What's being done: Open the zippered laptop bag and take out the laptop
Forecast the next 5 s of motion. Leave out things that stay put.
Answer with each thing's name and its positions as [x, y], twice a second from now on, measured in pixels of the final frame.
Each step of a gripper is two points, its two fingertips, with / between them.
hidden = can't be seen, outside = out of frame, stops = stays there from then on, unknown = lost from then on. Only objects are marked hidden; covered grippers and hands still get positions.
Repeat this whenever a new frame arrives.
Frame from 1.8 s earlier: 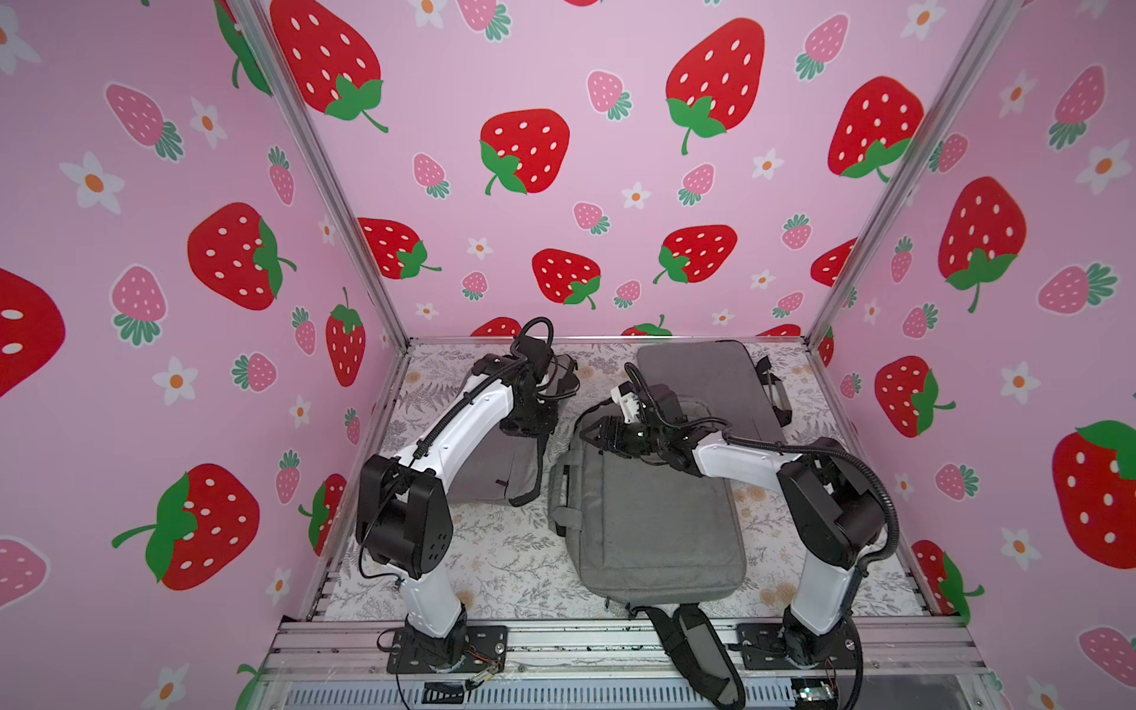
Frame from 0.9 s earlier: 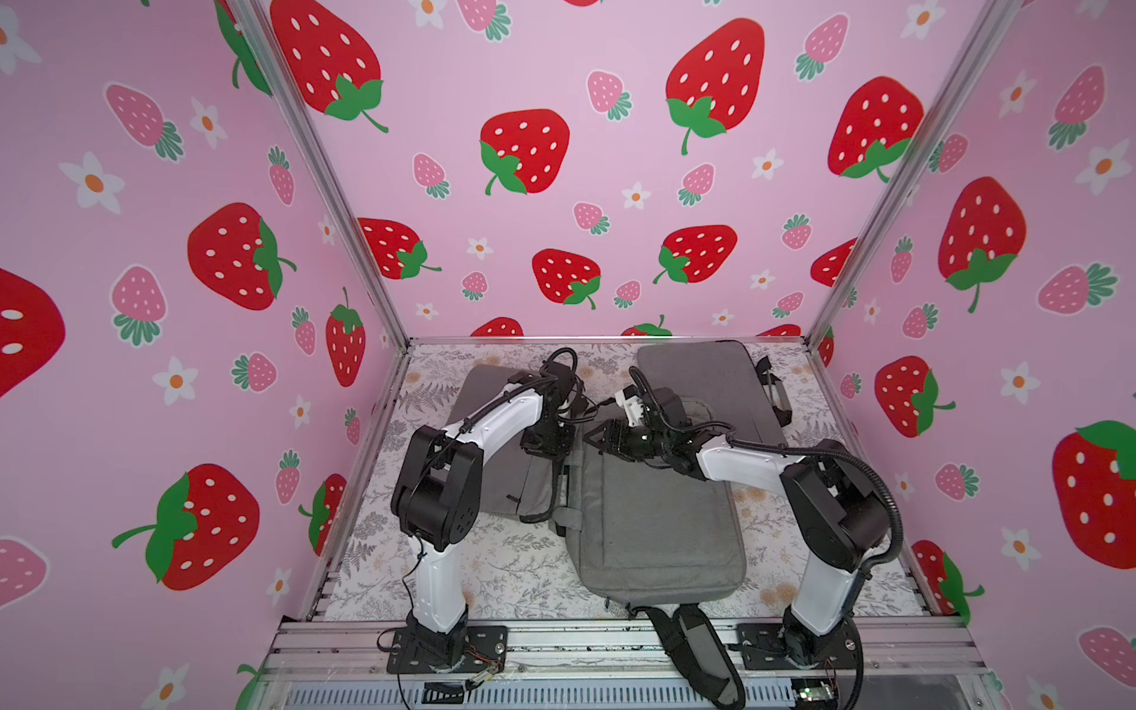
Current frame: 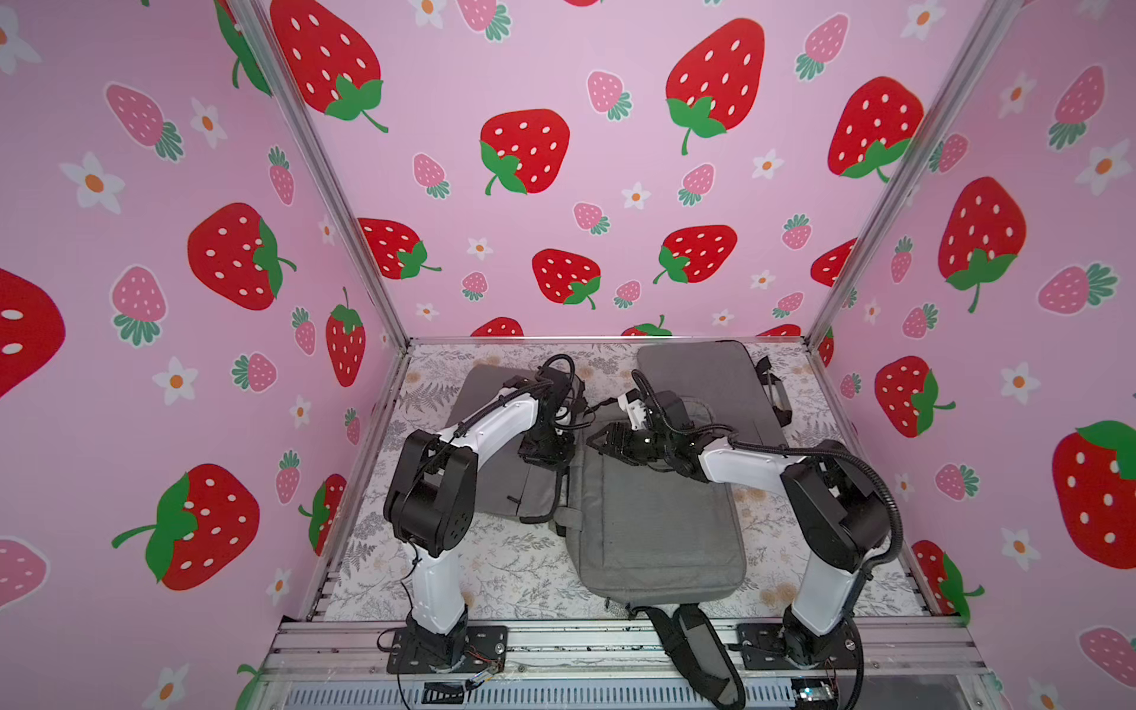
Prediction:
dark gray zippered laptop bag: [502, 438] [502, 438] [499, 436] [496, 433] [492, 431] [487, 431] [479, 436] [472, 440] stops
silver laptop: hidden hidden hidden hidden [508, 437] [511, 437] [519, 437] [527, 437] [549, 439] [579, 443] [603, 446]
robot's left gripper: [556, 469]/[560, 469] [553, 472]/[564, 475] [551, 474]/[552, 475] [534, 436]/[535, 436] [530, 427]/[531, 427] [530, 422]/[531, 422] [530, 427]/[531, 427] [520, 439]/[520, 439] [519, 449]/[520, 449] [509, 458]/[521, 458] [479, 513]/[503, 494]
robot's right gripper: [589, 440]/[603, 448] [589, 442]/[603, 450] [589, 442]/[603, 451] [572, 438]/[582, 446] [534, 426]/[544, 436] [512, 420]/[523, 432] [512, 416]/[513, 418] [537, 424]/[539, 427] [581, 431]/[583, 434] [614, 434]/[617, 436] [625, 438]/[627, 440]

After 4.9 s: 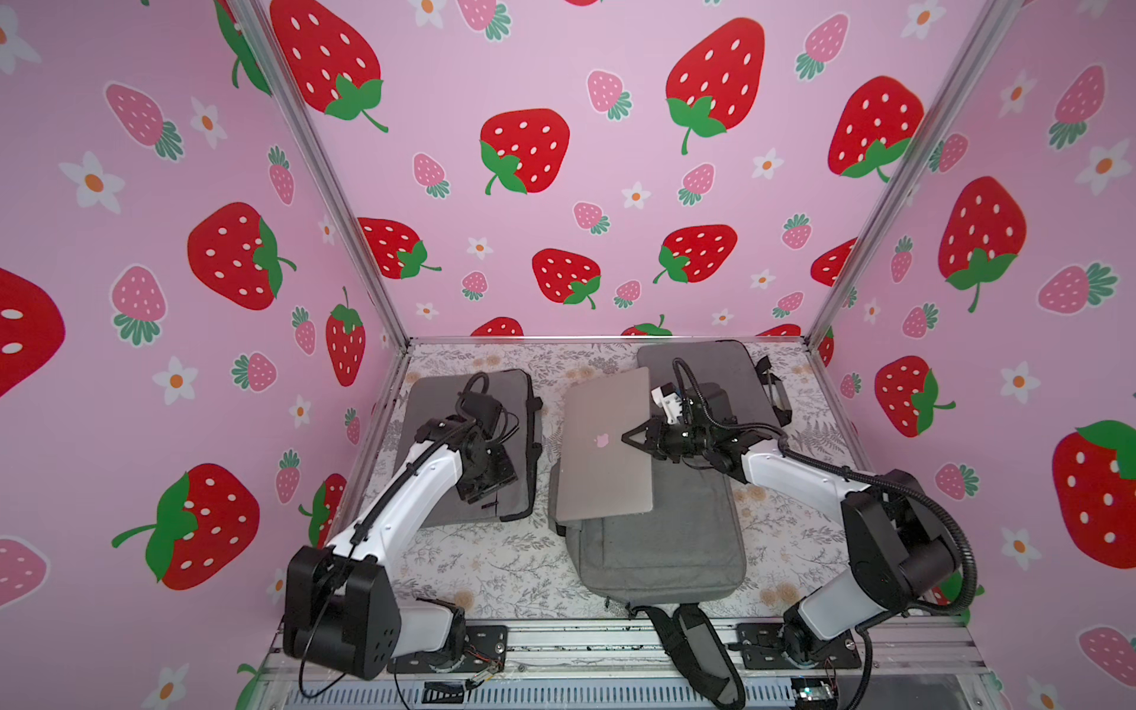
dark gray zippered laptop bag: [465, 446] [465, 446] [463, 428] [461, 406] [456, 394] stops
silver laptop: [603, 446] [603, 446] [603, 447] [602, 449] [582, 458] [557, 477] [539, 503] [518, 522] [499, 520] stops
robot's left gripper: [486, 494]/[509, 481] [472, 539]/[490, 510] [478, 499]/[478, 497] [471, 467]/[472, 465] [465, 455]/[466, 451] [465, 458]/[479, 432] [475, 457]/[497, 429] [483, 460]/[507, 433] [484, 470]/[509, 442] stops
robot's right gripper: [624, 437]/[627, 440] [625, 438]/[627, 440] [625, 438]/[627, 441] [620, 442]/[622, 444] [600, 449]/[603, 451] [577, 469]/[579, 472] [559, 502]/[562, 504] [534, 511]/[537, 513] [515, 513]/[518, 515] [517, 515]/[527, 522] [525, 519]/[546, 528]

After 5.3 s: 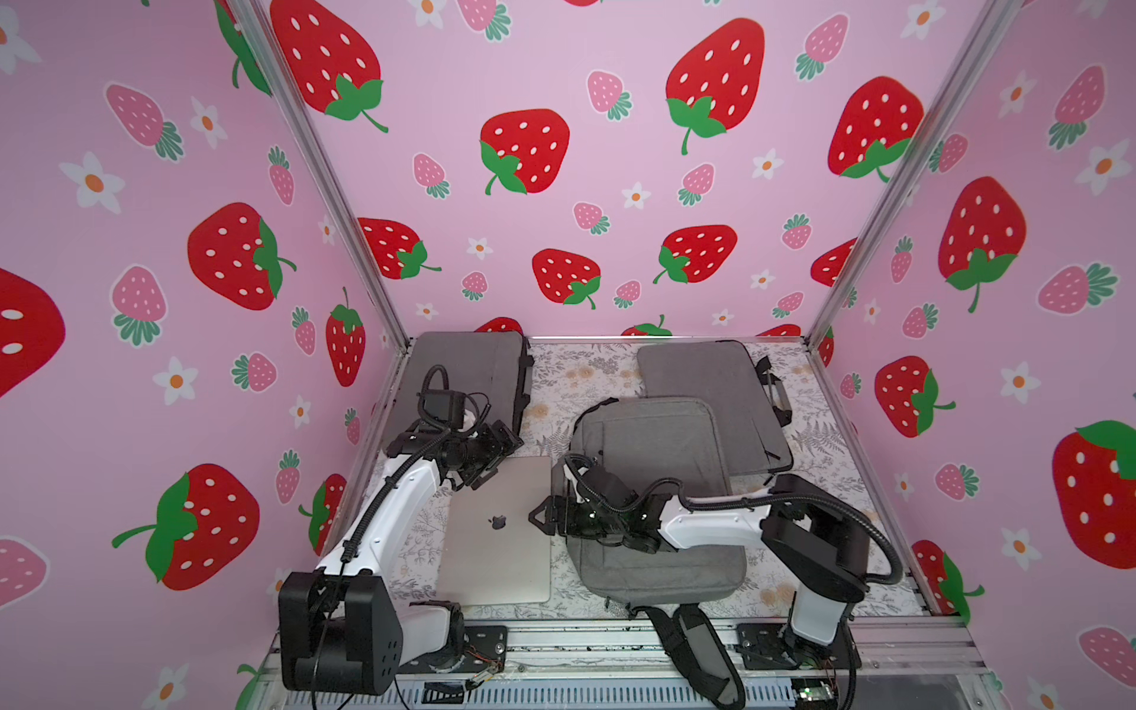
large gray bag with shoulder strap: [651, 502] [651, 502] [651, 502] [651, 501] [657, 487] [672, 449] [662, 431] stops
robot's left gripper: [498, 468]/[522, 443] [542, 463]/[569, 448] [568, 444]/[592, 435] [585, 444]/[590, 442] [586, 431]/[587, 431] [581, 445]/[582, 444] [588, 459]/[589, 458] [592, 471]/[593, 470] [601, 476]/[602, 476] [608, 474]/[609, 474] [612, 473]/[617, 469]
robot's right gripper: [534, 514]/[562, 521] [619, 481]/[654, 487] [690, 481]/[732, 489] [702, 492]/[716, 495] [720, 476]/[720, 476] [709, 398]/[709, 398] [671, 370]/[672, 370] [655, 361]/[671, 356] [638, 408]/[663, 386] [640, 493]/[656, 457] [644, 468]/[645, 466]

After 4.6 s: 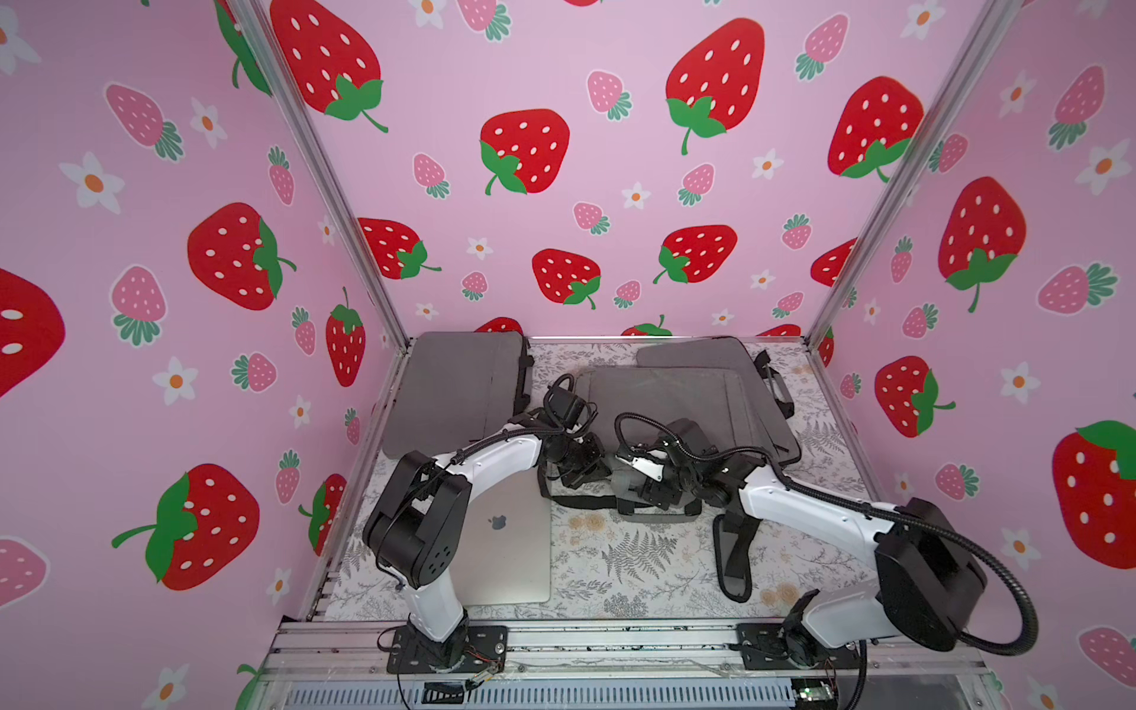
robot's left gripper: [611, 475]/[612, 474] [609, 474]/[619, 465] [570, 479]/[583, 471] [548, 472]/[561, 468] [548, 438]/[560, 433] [556, 423]/[569, 417] [550, 419]/[567, 414] [570, 449]/[584, 439] [583, 429]/[583, 429] [580, 422]/[580, 422] [568, 433]/[568, 433]
robot's right gripper: [638, 487]/[653, 452] [646, 467]/[647, 466] [652, 466]/[652, 465] [657, 458]/[658, 457] [663, 451]/[663, 450] [657, 444]/[657, 443] [653, 451]/[654, 450] [653, 452]/[653, 452] [651, 451]/[652, 450] [651, 467]/[668, 448] [714, 451]/[751, 452]

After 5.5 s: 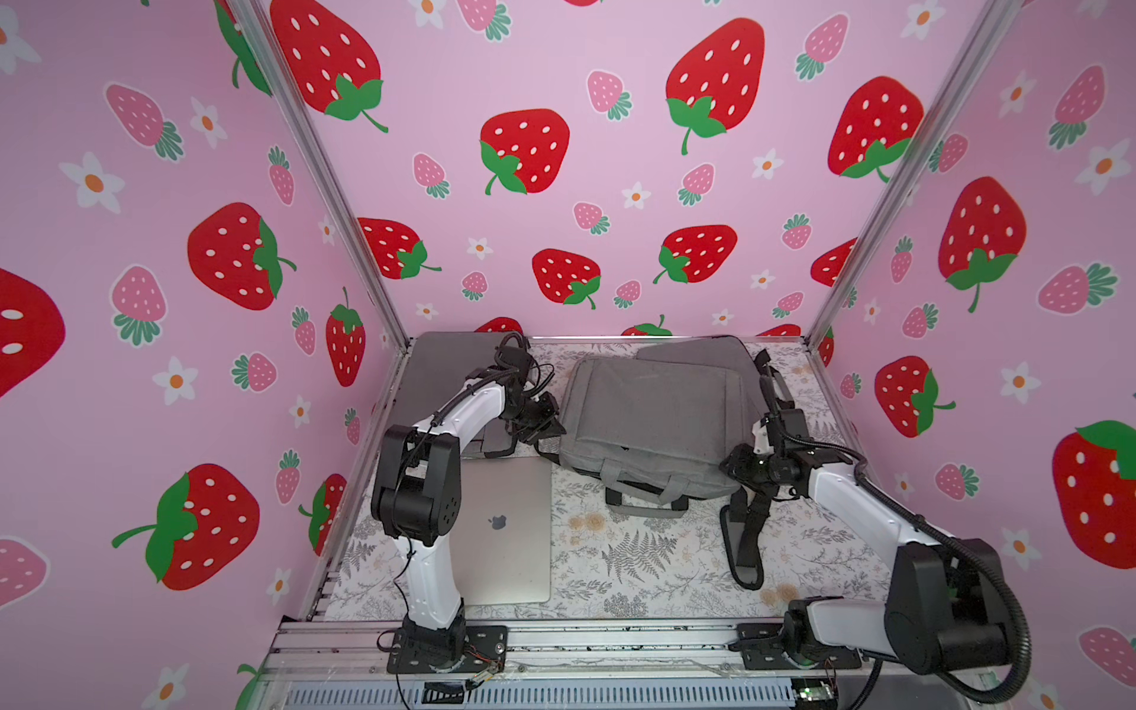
large gray bag with shoulder strap: [650, 426] [644, 426] [640, 422] [635, 419] stops
robot's left gripper: [564, 432]/[564, 432] [545, 419]/[562, 414] [636, 425]/[655, 438] [685, 453]/[699, 478] [689, 449]/[691, 451] [680, 449]/[681, 449] [678, 446]/[679, 446] [680, 441]/[681, 442] [678, 440]/[679, 440] [671, 439]/[672, 440] [667, 437]/[668, 437]
robot's right gripper: [722, 466]/[738, 476] [718, 457]/[719, 458] [709, 446]/[709, 447] [705, 441]/[706, 442] [704, 438]/[707, 441] [712, 439]/[729, 447] [712, 450]/[722, 451] [705, 438]/[710, 437] [707, 443]/[714, 441] [695, 446]/[706, 440] [686, 443]/[693, 437]

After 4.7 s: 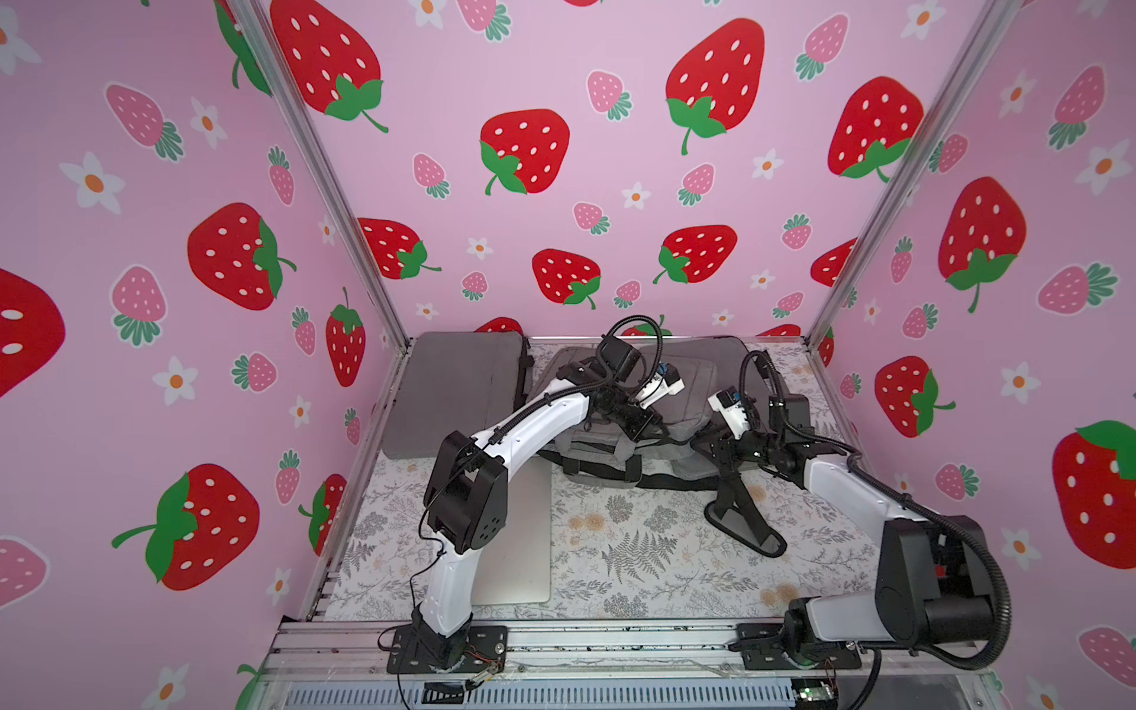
robot's left gripper: [668, 435]/[669, 435] [667, 436]/[668, 437] [666, 436]/[667, 436] [666, 439]/[667, 439] [666, 447]/[667, 447] [666, 447]/[667, 447] [665, 448]/[666, 448] [664, 446]/[668, 450] [664, 476]/[677, 483] [673, 464]/[685, 467] [680, 462]/[682, 462]
robot's right gripper: [690, 443]/[699, 437] [687, 443]/[692, 439] [691, 447]/[691, 447] [674, 459]/[674, 459] [666, 467]/[677, 463] [681, 444]/[696, 452] [680, 429]/[691, 441] [684, 438]/[684, 438] stops

